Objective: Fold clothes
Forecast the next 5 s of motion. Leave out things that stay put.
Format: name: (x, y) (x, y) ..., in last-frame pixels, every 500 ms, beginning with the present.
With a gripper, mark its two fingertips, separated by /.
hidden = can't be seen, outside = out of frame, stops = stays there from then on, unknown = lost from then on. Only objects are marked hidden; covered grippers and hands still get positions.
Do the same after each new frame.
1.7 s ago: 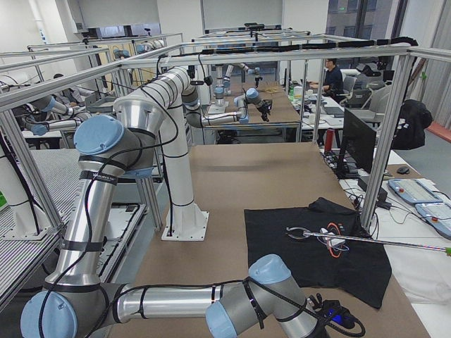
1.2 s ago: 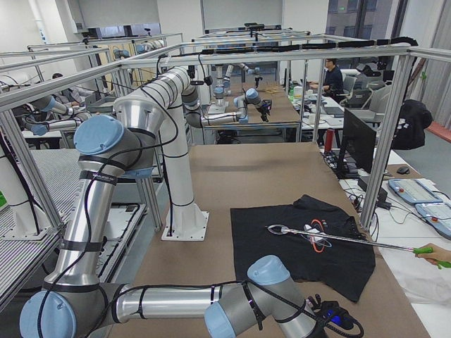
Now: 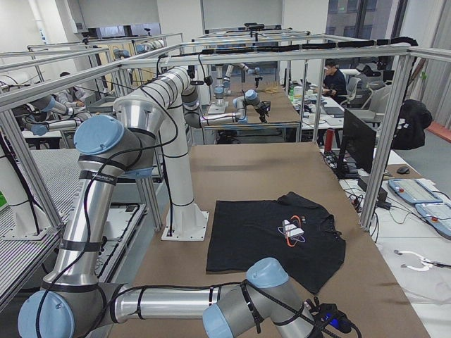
green-handled reacher tool: (425, 263) (425, 271) (424, 278) (424, 285) stops
left gripper: outside outside outside (321, 309)/(319, 304) (321, 306)/(319, 301) (321, 302)/(319, 297) (319, 293)/(318, 289) (317, 282)/(316, 278) (315, 270)/(314, 268) (310, 258)/(309, 256) (305, 246)/(303, 244)

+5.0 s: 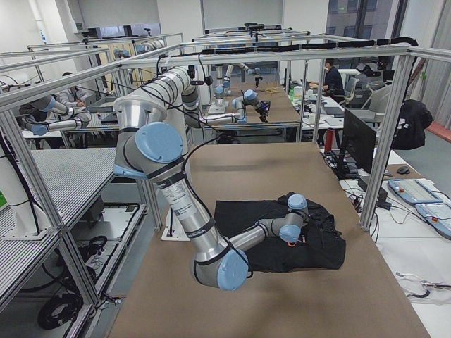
left gripper: (304, 246)/(303, 244) (303, 243)/(302, 241) (301, 241)/(300, 238) (296, 238)/(296, 234) (296, 237)/(295, 233) (295, 237)/(295, 232) (295, 237)/(295, 233) (295, 237)/(295, 233) (295, 240)/(294, 236) (295, 244)/(294, 240) (294, 246)/(293, 242)
right gripper: (263, 122)/(267, 122) (266, 127)/(270, 127) (270, 135)/(273, 134) (279, 159)/(279, 157) (284, 173)/(284, 170) (288, 186)/(289, 183) (290, 189)/(290, 186) (291, 192)/(292, 189) (293, 194)/(293, 192) (294, 197)/(294, 195) (295, 200)/(295, 198)

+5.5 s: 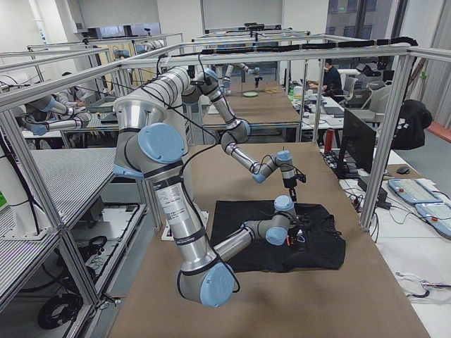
left gripper: (293, 248)/(292, 244) (281, 249)/(281, 245) (259, 255)/(258, 251) (228, 266)/(228, 261) (208, 273)/(208, 268) (203, 274)/(205, 269) (204, 270)/(205, 266) (206, 266)/(206, 264) (203, 263)/(204, 261) stops
right gripper: (295, 203)/(295, 201) (289, 204)/(288, 201) (280, 201)/(279, 198) (269, 195)/(268, 193) (262, 192)/(262, 189) (259, 192)/(259, 189) (249, 193)/(250, 190) (240, 194)/(240, 191) (228, 198)/(228, 195) (220, 201)/(220, 198) (218, 202)/(219, 199)

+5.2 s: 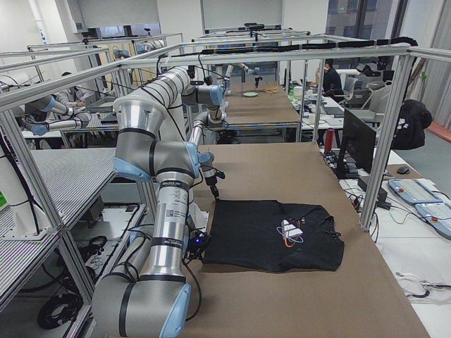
black printed T-shirt: (273, 235) (273, 234) (274, 234) (283, 233) (293, 233) (299, 234) (304, 234) (306, 234) stops
left gripper: (202, 261)/(202, 259) (205, 255)/(205, 253) (210, 249)/(211, 247) (242, 243)/(243, 241) (274, 238)/(275, 235) (296, 242)/(297, 239) (318, 248)/(319, 245) (326, 250)/(327, 246) (331, 251)/(331, 247) (335, 252)/(334, 247) (298, 256)/(297, 251)
right gripper: (217, 202)/(218, 200) (218, 197)/(218, 195) (221, 191)/(221, 189) (244, 183)/(245, 181) (268, 174)/(269, 173) (284, 178)/(286, 176) (300, 182)/(302, 180) (305, 183)/(308, 182) (308, 184)/(312, 184) (310, 184)/(315, 185) (310, 182)/(316, 184)

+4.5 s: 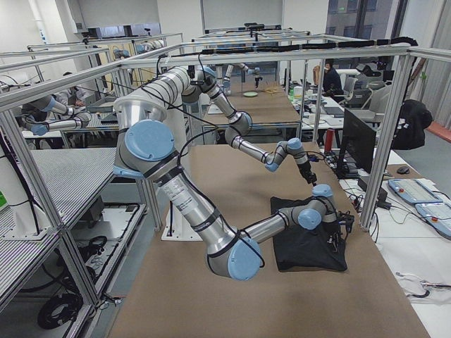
black printed T-shirt: (309, 234) (309, 234) (309, 234) (308, 235) (300, 236) (283, 238) (261, 239) (252, 240) stops
left gripper: (335, 252)/(335, 247) (297, 257)/(296, 252) (288, 264)/(287, 261) (278, 270)/(277, 268) (264, 265)/(263, 263) (247, 253)/(248, 250) (230, 237)/(233, 234) (226, 228)/(230, 225) (233, 226)/(237, 223) stops
right gripper: (310, 184)/(316, 185) (310, 182)/(316, 184) (310, 181)/(317, 183) (311, 179)/(318, 182) (311, 179)/(318, 181) (308, 179)/(316, 181) (304, 179)/(311, 181) (291, 187)/(298, 188) (271, 199)/(277, 201) (268, 201)/(272, 202) (270, 200)/(273, 200)

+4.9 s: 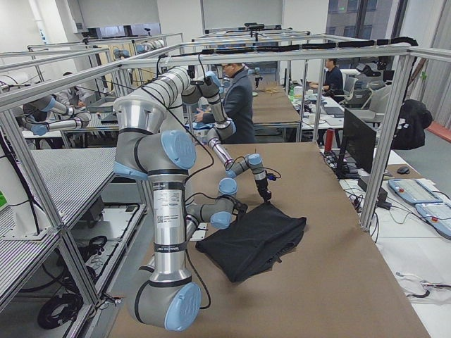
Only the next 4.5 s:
black printed T-shirt: (252, 240) (264, 232) (276, 224) (288, 223) (292, 223) stops
left gripper: (235, 224)/(238, 221) (236, 224)/(239, 221) (237, 223)/(239, 221) (241, 223)/(243, 221) (245, 224)/(247, 222) (248, 225)/(251, 223) (251, 227)/(254, 225) (251, 229)/(254, 227) (250, 231)/(254, 228) (249, 232)/(253, 229)
right gripper: (266, 202)/(269, 201) (284, 195)/(286, 194) (301, 188)/(304, 187) (323, 193)/(325, 192) (327, 193)/(330, 192) (323, 190)/(326, 188) (319, 187)/(321, 185) stops

